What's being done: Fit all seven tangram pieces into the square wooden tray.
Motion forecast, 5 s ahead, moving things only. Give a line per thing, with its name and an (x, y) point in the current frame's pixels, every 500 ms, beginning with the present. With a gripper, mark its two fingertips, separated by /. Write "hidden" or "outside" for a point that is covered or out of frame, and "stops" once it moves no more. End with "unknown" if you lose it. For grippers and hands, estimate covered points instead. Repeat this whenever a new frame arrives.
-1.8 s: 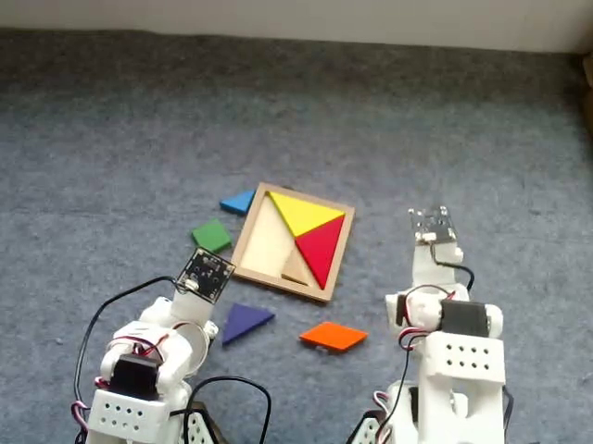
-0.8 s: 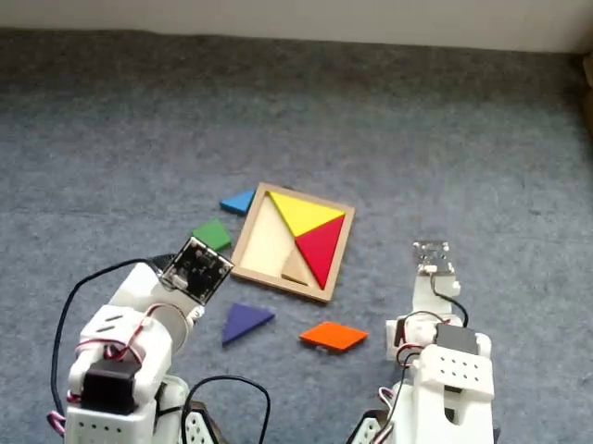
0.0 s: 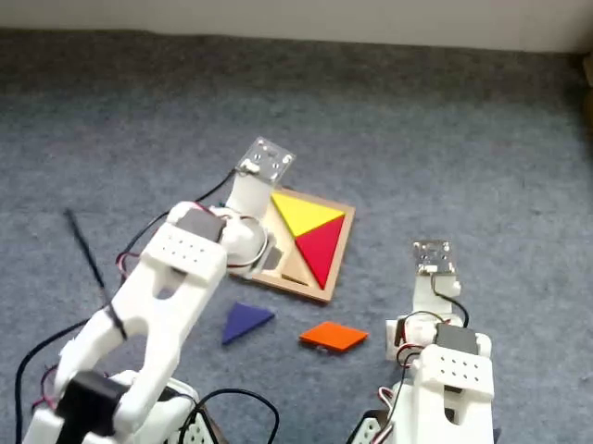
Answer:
small tan triangle: (295, 268) (295, 268) (295, 268) (283, 266) (273, 265) (273, 265) (272, 241) (267, 241) (262, 241) stops
left gripper: (246, 265)/(256, 269) (274, 256)/(283, 261) (287, 256)/(295, 261) (272, 255)/(280, 260) (258, 258)/(267, 263) (269, 280)/(277, 285) (282, 251)/(292, 254) (275, 252)/(284, 256) (268, 253)/(277, 258) (261, 253)/(269, 258) (254, 244)/(261, 249)

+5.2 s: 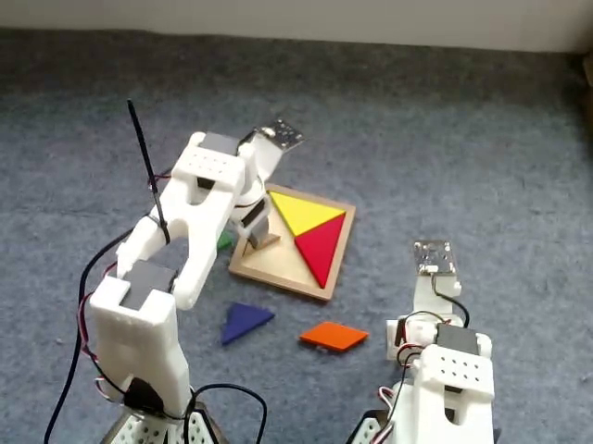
small tan triangle: (258, 239) (260, 234) (262, 237) (267, 246) (271, 254) (273, 259) (275, 264) (276, 267) (276, 267) (307, 282) (307, 282)
left gripper: (249, 243)/(256, 249) (250, 237)/(256, 241) (255, 235)/(262, 240) (269, 245)/(276, 250) (282, 255)/(289, 261) (281, 253)/(289, 258) (281, 250)/(288, 256) (276, 253)/(283, 258) (263, 262)/(271, 267) (292, 278)/(298, 285) (319, 275)/(326, 280)

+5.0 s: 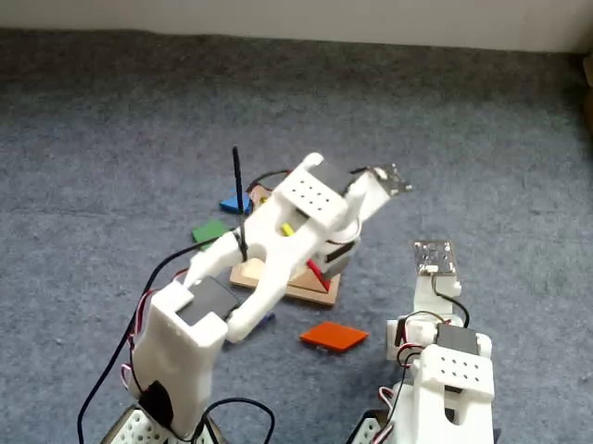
green square: (211, 238) (211, 238) (211, 238) (211, 238) (211, 238) (208, 236) (252, 234) (274, 256) (276, 263) stops
left gripper: (319, 275)/(326, 280) (253, 219)/(260, 224) (218, 200)/(228, 208) (197, 213)/(219, 231) (196, 226)/(219, 255) (199, 225)/(215, 252) (244, 228)/(259, 255) (271, 240)/(289, 269) (243, 197)/(263, 218) (232, 189)/(251, 210) (229, 195)/(245, 217)

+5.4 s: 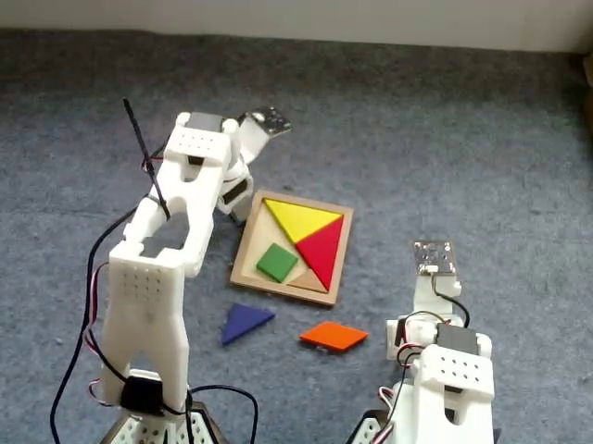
small blue triangle: hidden (244, 203) (241, 205) (238, 205) (235, 204) (232, 202) (232, 201) (231, 199) (229, 195) (227, 192) (232, 194)
left gripper: (226, 199)/(241, 223) (231, 199)/(244, 220) (232, 199)/(250, 221) (229, 196)/(251, 218) (227, 190)/(248, 211) (226, 187)/(247, 206) (226, 187)/(249, 206) (227, 187)/(253, 207) (224, 185)/(249, 203) (222, 184)/(244, 200) (227, 189)/(248, 203)

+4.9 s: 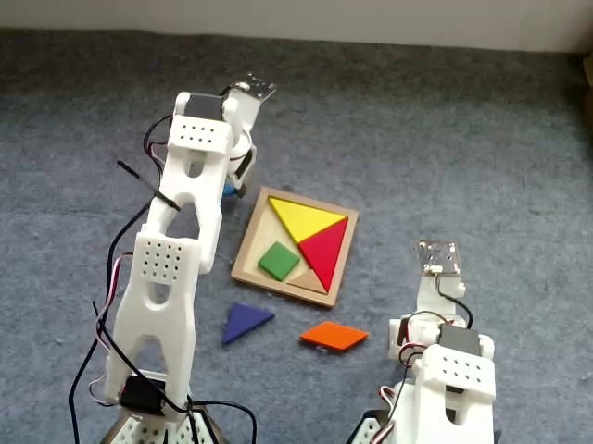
green square: (279, 261) (279, 261) (279, 261) (279, 261) (279, 261) (292, 264) stops
small blue triangle: (225, 189) (258, 217) (268, 229) (272, 233) (272, 233) hidden (277, 237) (277, 237) (274, 241) stops
left gripper: (220, 183)/(241, 197) (252, 214)/(272, 229) (255, 216)/(282, 229) (255, 205)/(272, 210) (255, 243)/(266, 247) (279, 251)/(288, 254) (272, 236)/(281, 241) (264, 233)/(273, 238) (268, 229)/(277, 233) (279, 227)/(288, 231) (265, 227)/(274, 231)

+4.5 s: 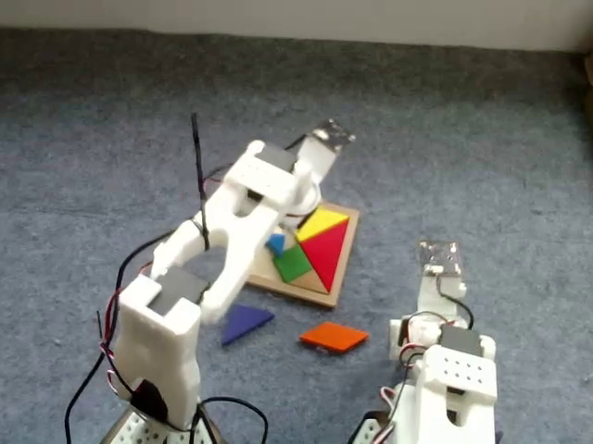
small blue triangle: (274, 242) (274, 242) (274, 243) (286, 241) (286, 241) (285, 241) (284, 241) (284, 241) (284, 241) hidden hidden
left gripper: (279, 227)/(288, 231) (265, 227)/(274, 231) (257, 244)/(266, 249) (270, 247)/(278, 252) (265, 243)/(273, 248) (267, 245)/(275, 249) (268, 246)/(277, 250) (266, 245)/(275, 251) (244, 288)/(259, 302) (233, 312)/(253, 335) (233, 313)/(256, 339)

